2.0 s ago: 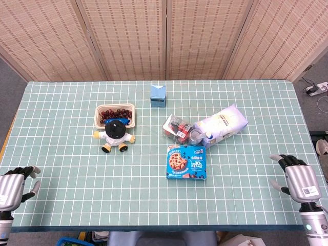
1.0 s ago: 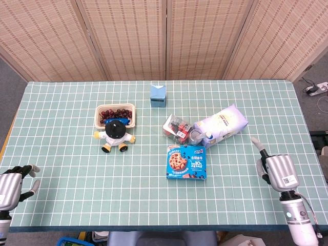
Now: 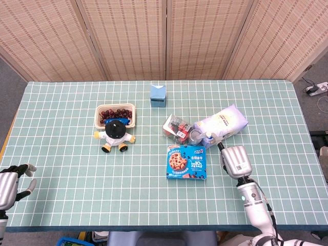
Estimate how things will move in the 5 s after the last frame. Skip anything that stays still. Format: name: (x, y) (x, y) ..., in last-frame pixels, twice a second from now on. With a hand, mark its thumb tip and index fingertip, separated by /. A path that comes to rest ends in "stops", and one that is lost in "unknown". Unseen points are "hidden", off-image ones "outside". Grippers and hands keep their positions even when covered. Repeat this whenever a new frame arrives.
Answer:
clear test tube with white stopper: (201, 136) (199, 136) (194, 136) (192, 136) (196, 136) (196, 136) (194, 136) (193, 136) (197, 138) (197, 139) (196, 145)
left robot hand: (35, 180)/(36, 170) (32, 179)/(33, 169) (30, 179)/(31, 169) stops
right robot hand: (222, 154)/(212, 134) (215, 154)/(204, 135) (209, 153)/(197, 134) (208, 152)/(195, 132) (209, 151)/(204, 126) (198, 142)/(197, 128) (188, 143)/(193, 130) (189, 136)/(192, 133) (190, 135)/(194, 134) (190, 134)/(193, 134) (187, 137)/(191, 139)

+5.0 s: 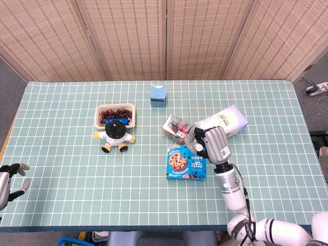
clear test tube with white stopper: (196, 145) (190, 151) (188, 157) (183, 163) (188, 162) (189, 163) (191, 163) (193, 163) (194, 162) stops
right robot hand: (187, 137)/(191, 139) (185, 148)/(190, 149) (181, 154)/(186, 155) (177, 160)/(182, 160) (181, 158)/(187, 159) (180, 158)/(186, 161) (184, 159)/(189, 160) (185, 158)/(190, 160) stops

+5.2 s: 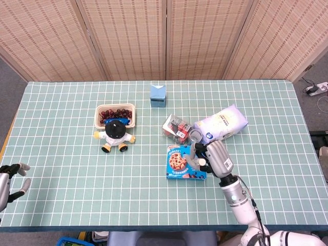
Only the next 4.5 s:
clear test tube with white stopper: (195, 160) (199, 145) (204, 137) (207, 134) (205, 135) (200, 134) (199, 134) (198, 135) stops
right robot hand: (187, 156)/(192, 158) (194, 140)/(198, 142) (198, 130)/(203, 133) (203, 129)/(208, 130) (198, 129)/(203, 130) (195, 127)/(200, 129) (193, 129)/(197, 130) (191, 132)/(196, 127) (192, 136)/(196, 119) (215, 149)/(217, 116)

